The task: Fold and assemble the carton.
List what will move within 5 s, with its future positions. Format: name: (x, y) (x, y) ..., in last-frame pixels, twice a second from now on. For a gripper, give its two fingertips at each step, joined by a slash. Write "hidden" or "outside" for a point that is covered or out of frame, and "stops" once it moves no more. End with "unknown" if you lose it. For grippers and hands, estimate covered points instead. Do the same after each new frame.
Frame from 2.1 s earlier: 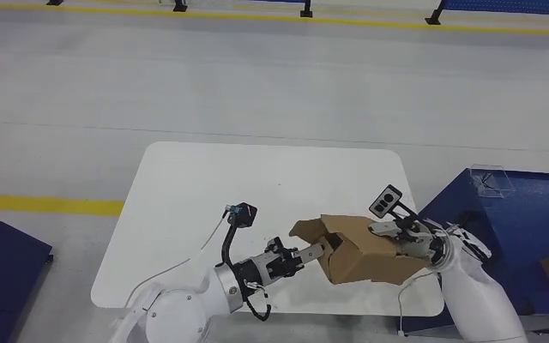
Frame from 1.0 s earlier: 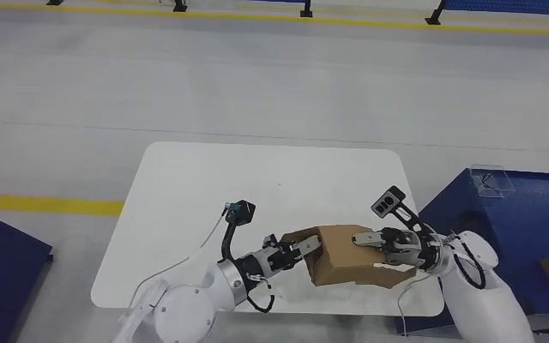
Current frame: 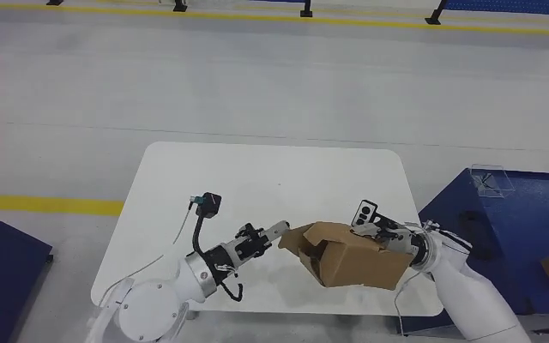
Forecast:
brown cardboard carton: (350, 255) (357, 262) (360, 263) (362, 252) (355, 223) (341, 205) (315, 226) (290, 230) (282, 226) stops
robot's left gripper: (260, 232)/(288, 224) (281, 250)/(316, 253) (296, 256)/(337, 259) (280, 242)/(315, 240) (252, 233)/(271, 222) (252, 233)/(271, 222) (252, 233)/(271, 222) (252, 233)/(271, 222) (252, 233)/(271, 222) (252, 233)/(271, 222) (245, 233)/(282, 224)
robot's right gripper: (349, 231)/(349, 232) (353, 234)/(353, 235) (349, 246)/(349, 246) (356, 222)/(356, 223) (356, 220)/(356, 220) (327, 179)/(327, 179) (326, 236)/(326, 236) (315, 229)/(297, 225) (352, 166)/(337, 185) (348, 163)/(345, 166) (376, 132)/(345, 179)

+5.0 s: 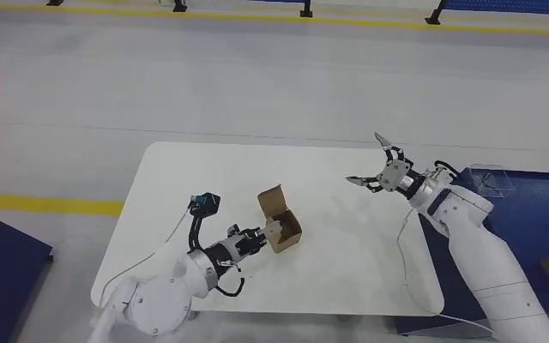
brown cardboard carton: (282, 226) (282, 226) (282, 226) (282, 226) (282, 226) (282, 226) (282, 226) (282, 226) (286, 228) (288, 236) (287, 242)
robot's left gripper: (245, 233)/(282, 224) (241, 224)/(290, 219) (230, 232)/(276, 222) (235, 236)/(281, 228) (237, 237)/(281, 228) (237, 236)/(281, 227) (247, 210)/(291, 204) (253, 201)/(292, 200) (274, 205)/(282, 204) (275, 214)/(276, 214) (266, 228)/(275, 225)
robot's right gripper: (376, 132)/(345, 179) (329, 167)/(348, 198) (308, 198)/(342, 209) (289, 215)/(325, 218) (285, 222)/(322, 225) (287, 222)/(323, 226) (290, 204)/(322, 215) (309, 192)/(336, 210) (309, 195)/(338, 213) (308, 194)/(335, 212) (310, 215)/(342, 224)

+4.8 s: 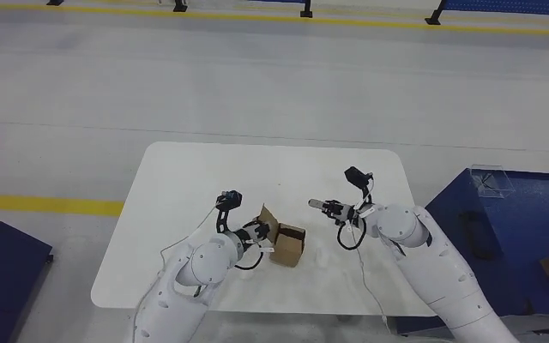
robot's left gripper: (270, 222)/(270, 222) (261, 232)/(297, 231) (269, 231)/(313, 234) (280, 234)/(327, 245) (288, 235)/(335, 249) (290, 235)/(337, 249) (290, 235)/(337, 249) (290, 237)/(337, 251) stops
robot's right gripper: (308, 201)/(337, 216) (312, 237)/(345, 241) (304, 241)/(337, 244) (300, 223)/(332, 230) (308, 220)/(337, 232) (302, 227)/(334, 237) (308, 223)/(334, 235) (304, 229)/(334, 238) (302, 231)/(333, 240) (300, 233)/(330, 241) (298, 230)/(328, 239)

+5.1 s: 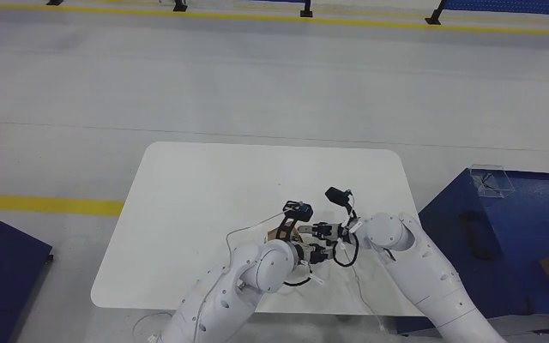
brown cardboard carton: (286, 243) (284, 243) (285, 243) (286, 243) (286, 243) (284, 242) (286, 242) (289, 238) (291, 235) stops
robot's left gripper: (292, 241)/(338, 254) (291, 240)/(337, 253) (290, 222)/(334, 242) (269, 212)/(306, 240) (266, 200)/(295, 245) (269, 218)/(290, 264) (271, 220)/(289, 261) (278, 226)/(290, 251) (285, 227)/(300, 239) (272, 223)/(291, 228) (272, 187)/(306, 218)
robot's right gripper: (297, 229)/(327, 238) (294, 233)/(325, 241) (302, 222)/(333, 233) (306, 220)/(337, 232) (314, 217)/(344, 229) (301, 228)/(334, 234) (297, 229)/(330, 234) (301, 217)/(331, 225) (337, 178)/(359, 191) (338, 189)/(360, 200) (334, 190)/(357, 201)

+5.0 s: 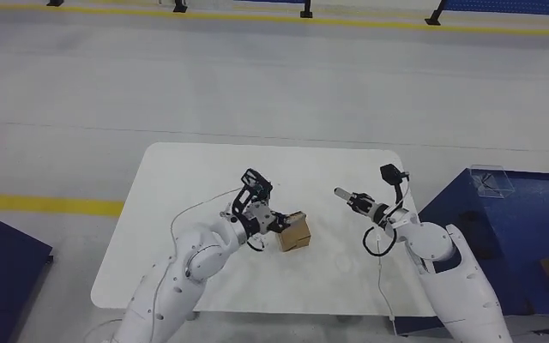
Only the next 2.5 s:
robot's left gripper: (272, 187)/(306, 218) (302, 213)/(305, 216) (307, 225)/(307, 225) (309, 223)/(310, 223) (310, 219)/(310, 219) (303, 201)/(307, 205)

